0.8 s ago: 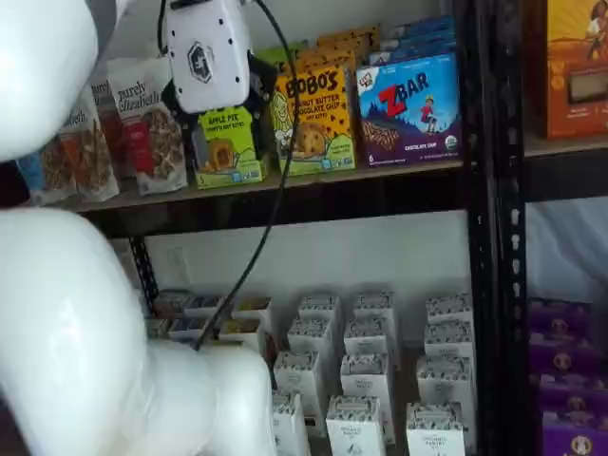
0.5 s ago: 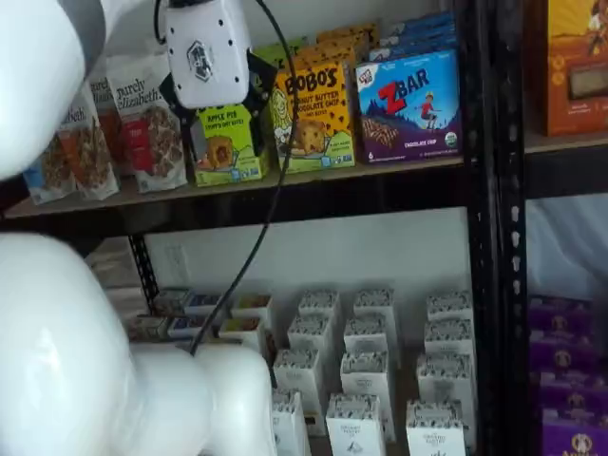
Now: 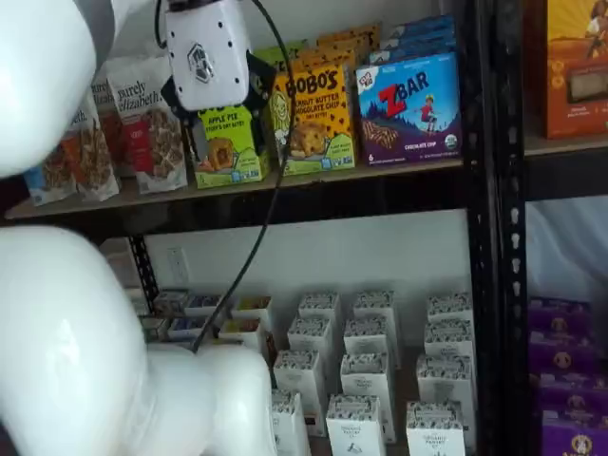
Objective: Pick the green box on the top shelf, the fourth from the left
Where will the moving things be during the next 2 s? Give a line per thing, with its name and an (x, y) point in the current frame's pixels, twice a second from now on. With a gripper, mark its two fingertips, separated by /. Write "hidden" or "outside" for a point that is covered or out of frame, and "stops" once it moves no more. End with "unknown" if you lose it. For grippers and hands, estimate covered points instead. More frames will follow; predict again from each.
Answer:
white gripper with black fingers: (201, 162)/(260, 156) (204, 147)/(259, 140) (207, 132)/(258, 124) (208, 120)/(257, 109) (207, 106)/(255, 98)

